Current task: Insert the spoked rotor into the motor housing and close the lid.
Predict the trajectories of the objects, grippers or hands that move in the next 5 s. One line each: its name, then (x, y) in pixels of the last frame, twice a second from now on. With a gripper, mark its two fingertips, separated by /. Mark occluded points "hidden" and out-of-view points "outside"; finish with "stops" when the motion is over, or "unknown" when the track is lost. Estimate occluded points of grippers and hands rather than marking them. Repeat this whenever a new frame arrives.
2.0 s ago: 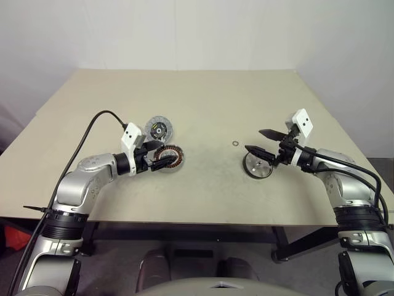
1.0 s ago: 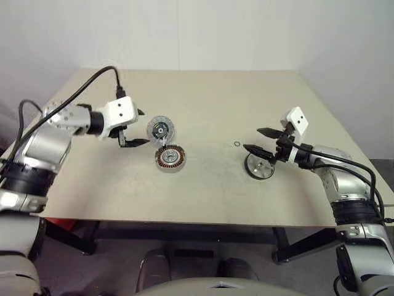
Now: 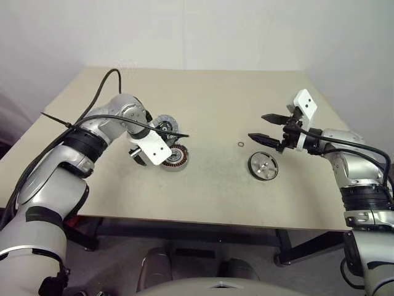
motor housing with copper coils: (174, 158) (175, 158) (177, 157) (177, 157) (177, 157) (177, 157) (177, 157) (177, 157) (179, 157) (193, 154) (212, 153)
round grey motor lid: (165, 128) (166, 128) (168, 128) (168, 128) (168, 128) (168, 128) (168, 128) (168, 128) (170, 127) (184, 125) (202, 123)
spoked rotor: (263, 166) (263, 166) (265, 167) (265, 167) (265, 167) (265, 167) (266, 167) (266, 167) (268, 168) (271, 169) (273, 169)
small metal washer: (241, 144) (242, 144) (244, 145) (244, 145) (244, 145) (244, 145) (244, 145) (244, 145) (246, 145) (249, 146) (250, 146)
left gripper: (147, 165)/(172, 147) (147, 171)/(174, 154) (152, 168)/(180, 152) (158, 167)/(184, 152) (158, 167)/(184, 152) (155, 168)/(183, 154) (156, 170)/(185, 156) (162, 168)/(186, 155) (167, 167)/(188, 154) (180, 165)/(202, 152) (198, 164)/(222, 151)
right gripper: (248, 134)/(261, 117) (246, 124)/(260, 107) (244, 123)/(259, 105) (245, 122)/(260, 104) (245, 121)/(261, 103) (246, 119)/(263, 102) (247, 120)/(263, 104) stops

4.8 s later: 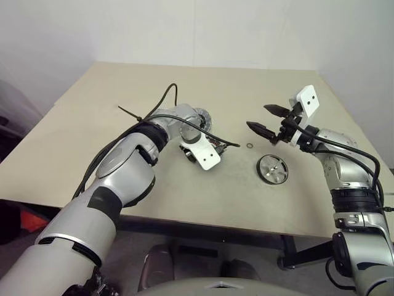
motor housing with copper coils: (209, 152) (216, 154) (219, 154) (220, 155) (216, 155) (213, 154) (210, 154) stops
round grey motor lid: (199, 122) (206, 125) (204, 128) (201, 130) (198, 130) (194, 131) (191, 131) (189, 131) stops
spoked rotor: (272, 169) (273, 169) (273, 169) (273, 169) (270, 167) (266, 165) (263, 163) (261, 163) (258, 163) (254, 161) (249, 157)
small metal washer: (250, 146) (251, 146) (251, 146) (251, 146) (247, 145) (243, 144) (240, 143) (238, 143) stops
left gripper: (195, 163)/(219, 150) (201, 165)/(226, 153) (207, 163)/(225, 145) (207, 151)/(215, 126) (199, 154)/(200, 132) (191, 157)/(184, 137) (182, 161)/(169, 144) (180, 164)/(167, 148) (177, 167)/(165, 151) stops
right gripper: (246, 122)/(263, 106) (248, 121)/(267, 106) (247, 122)/(265, 106) (239, 128)/(257, 113) (241, 130)/(258, 115) (243, 132)/(259, 117) (252, 133)/(273, 119) (258, 143)/(273, 142) (263, 154)/(273, 164) (259, 155)/(266, 167) (253, 152)/(257, 158)

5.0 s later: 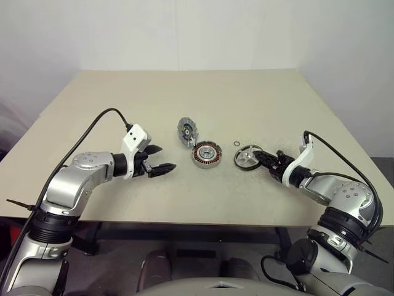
spoked rotor: (249, 157) (250, 147) (248, 135) (267, 131) (271, 136) stops
right gripper: (253, 152)/(257, 158) (255, 144)/(258, 149) (252, 131)/(255, 136) (271, 128)/(273, 133) (270, 131)/(275, 138) (280, 126)/(283, 137) (265, 126)/(271, 132) (241, 129)/(254, 127) (235, 137)/(246, 132) (231, 142)/(242, 137) (232, 143)/(238, 140)

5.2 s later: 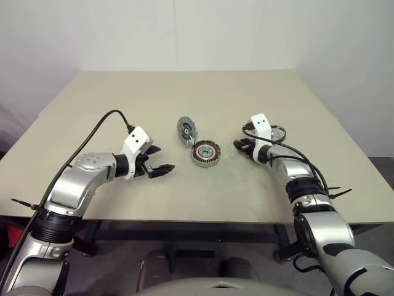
small metal washer: (235, 143) (234, 139) (226, 132) (210, 145) (203, 151) (206, 150) stops
left gripper: (175, 166)/(161, 149) (174, 167)/(160, 150) (172, 170)/(159, 152) (171, 173)/(158, 155) stops
right gripper: (233, 143)/(237, 141) (232, 138)/(235, 136) (224, 131)/(228, 129) (208, 144)/(212, 141) (201, 151)/(204, 148) (195, 158)/(209, 145) (203, 139)/(210, 136) (203, 144)/(208, 141) (203, 149)/(207, 145) (208, 141)/(213, 138) (249, 117)/(255, 116)

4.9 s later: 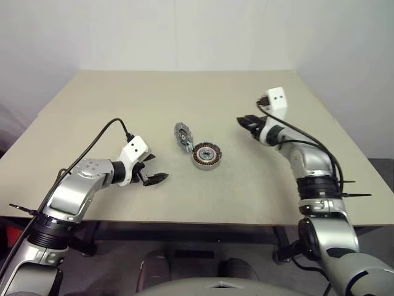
spoked rotor: hidden (270, 135) (271, 135) (271, 135) (265, 131) (230, 125) (217, 132) (211, 142) (206, 150) stops
right gripper: (237, 118)/(244, 117) (297, 109)/(300, 113) (285, 119)/(288, 125) (273, 129)/(276, 136) (269, 132)/(272, 137) (236, 127)/(239, 133) (223, 133)/(226, 139) (217, 142)/(220, 149) (212, 149)/(215, 156) stops

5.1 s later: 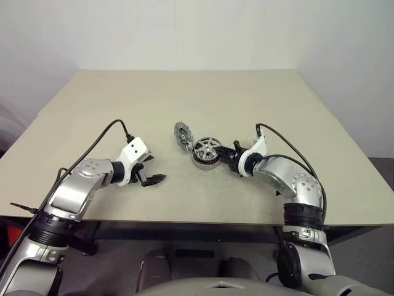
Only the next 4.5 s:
round grey motor lid: (183, 136) (185, 140) (184, 149) stops
left gripper: (167, 176)/(154, 157) (167, 175)/(155, 157) (167, 175)/(154, 157) (167, 175)/(154, 157) (166, 175)/(153, 156) (166, 174)/(153, 156) (169, 173)/(156, 155) (172, 172)/(159, 154) stops
right gripper: (213, 148)/(217, 157) (211, 138)/(222, 156) (215, 126)/(230, 142) (214, 147)/(219, 151) (215, 150)/(219, 147) (212, 152)/(216, 150) (213, 152)/(216, 149) (214, 151)/(217, 148) (215, 153)/(217, 149) (217, 157)/(220, 152)

